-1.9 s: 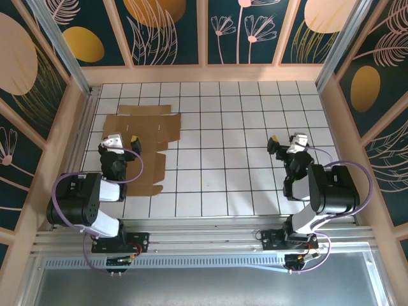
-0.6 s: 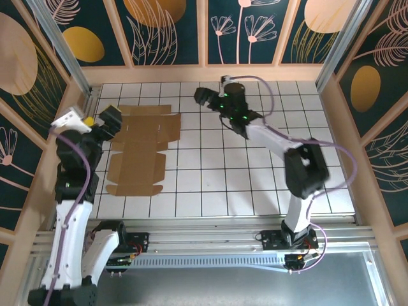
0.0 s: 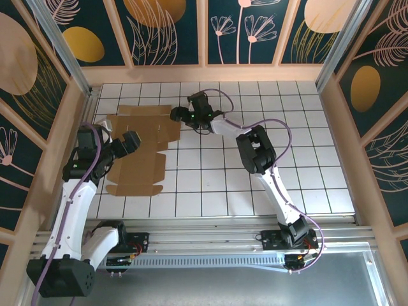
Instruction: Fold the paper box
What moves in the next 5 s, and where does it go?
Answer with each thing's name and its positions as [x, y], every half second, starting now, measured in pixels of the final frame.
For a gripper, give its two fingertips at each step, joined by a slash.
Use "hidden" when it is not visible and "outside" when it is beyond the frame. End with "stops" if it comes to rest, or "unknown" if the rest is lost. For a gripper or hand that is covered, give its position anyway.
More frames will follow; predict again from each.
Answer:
brown cardboard box blank: [139, 148] [138, 148] [164, 145] [190, 142] [204, 143] [205, 144] [205, 145] [206, 145] [206, 145] [207, 147] [211, 140]
robot's left gripper: [114, 147]/[134, 137] [113, 152]/[134, 142] [147, 147]/[159, 141] [183, 156]/[191, 152] [193, 163]/[200, 160] [182, 83]/[199, 89] [197, 91]/[206, 108] [196, 86]/[204, 104] [196, 100]/[200, 109] [196, 109]/[196, 110] [201, 102]/[201, 103]
robot's right gripper: [172, 116]/[184, 121] [172, 123]/[175, 124] [225, 116]/[225, 116] [240, 125]/[241, 125] [241, 126]/[241, 126] [240, 129]/[240, 129] [238, 121]/[238, 121] [235, 121]/[235, 120] [235, 119]/[235, 119] [236, 114]/[247, 114] [222, 141]/[222, 141]

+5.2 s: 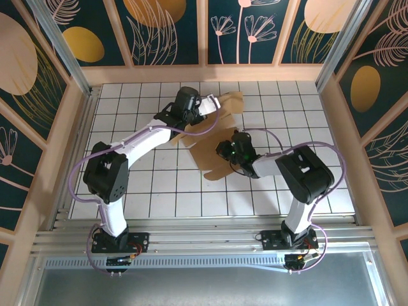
brown cardboard box blank: [212, 135] [209, 133] [206, 132] [206, 133] [206, 133] [208, 135] [213, 136] [219, 135] stops
robot's left gripper: [202, 103]/[202, 105] [209, 117]/[210, 119] [165, 59]/[179, 68] [169, 100]/[182, 104] [168, 104]/[180, 109] [175, 109]/[179, 112] [178, 107]/[178, 108] [194, 108]/[194, 108] [204, 122]/[204, 122] [200, 115]/[200, 115] [200, 115]/[201, 115]
robot's right gripper: [218, 147]/[218, 147] [217, 147]/[217, 147] [218, 145]/[218, 145] [216, 148]/[216, 148] [213, 148]/[213, 148] [213, 149]/[213, 149] [214, 147]/[214, 147] [216, 141]/[216, 141] [216, 137]/[216, 137] [228, 120]/[232, 125] [226, 99]/[229, 110]

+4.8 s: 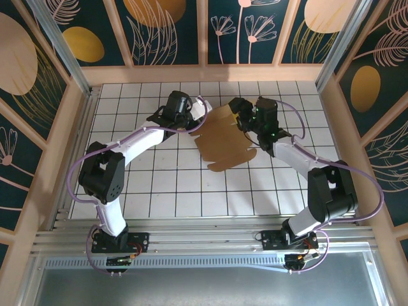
robot's left gripper: [200, 115]/[201, 115] [200, 115]/[201, 115] [194, 113]/[203, 124] [180, 103]/[186, 103] [188, 110]/[191, 109] [194, 115]/[202, 110] [197, 109]/[204, 104] [187, 114]/[197, 109] [197, 116]/[204, 110] [200, 113]/[204, 109] [180, 117]/[189, 113]
robot's right gripper: [229, 103]/[233, 114] [222, 100]/[224, 109] [222, 107]/[222, 108] [221, 106]/[221, 106] stops

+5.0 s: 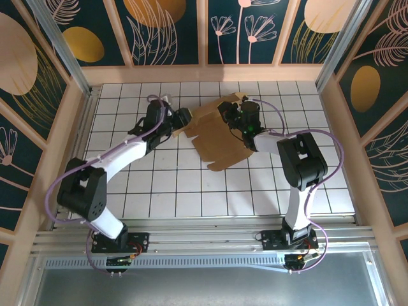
brown cardboard box blank: [217, 131] [216, 129] [216, 128] [215, 128] [215, 127] [214, 123] [212, 122] [208, 123] [210, 124] [209, 137] [215, 139]
robot's left gripper: [180, 117]/[188, 113] [185, 143]/[192, 140] [182, 134]/[190, 130] [189, 128]/[192, 126] [192, 121]/[192, 121] [192, 122]/[192, 122] [189, 122]/[189, 122] [187, 116]/[187, 116] [188, 111]/[193, 113] [178, 119]/[185, 116] [199, 104]/[203, 92]
robot's right gripper: [218, 106]/[219, 107] [218, 106]/[218, 107] [218, 106]/[218, 107] [218, 107]/[219, 108] [219, 106]/[223, 112] [217, 81]/[232, 78] [244, 89]/[256, 91] [242, 107]/[252, 110] [246, 110]/[246, 111] [241, 115]/[242, 115] [240, 117]/[241, 117]

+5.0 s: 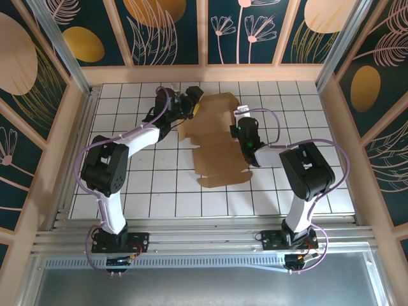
brown cardboard box blank: [215, 139] [218, 139] [218, 139] [218, 141] [211, 134] [205, 127] [206, 128] [207, 132] stops
robot's left gripper: [198, 104]/[203, 92] [201, 103]/[207, 91] [213, 110]/[215, 94] [218, 104]/[218, 96] [219, 101]/[219, 100] [224, 99]/[224, 99] [222, 104]/[223, 103] [215, 108]/[217, 104] stops
robot's right gripper: [240, 117]/[241, 117] [243, 115]/[244, 115] [243, 115]/[244, 115] [244, 119]/[245, 119] [242, 117]/[250, 115] [243, 92]/[256, 90] [229, 103]/[235, 104] [226, 103]/[230, 105] [220, 100]/[225, 102] [219, 102]/[224, 104] [218, 104]/[223, 106]

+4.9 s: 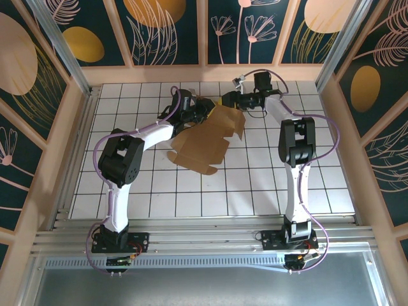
robot's left gripper: [212, 108]/[214, 105] [211, 108]/[214, 104] [178, 84]/[185, 81] [177, 96]/[181, 95] [180, 108]/[185, 107] [191, 112]/[193, 112] [194, 116]/[196, 116] [191, 117]/[194, 119] [186, 108]/[196, 112] [166, 78]/[177, 80] [173, 93]/[182, 98]

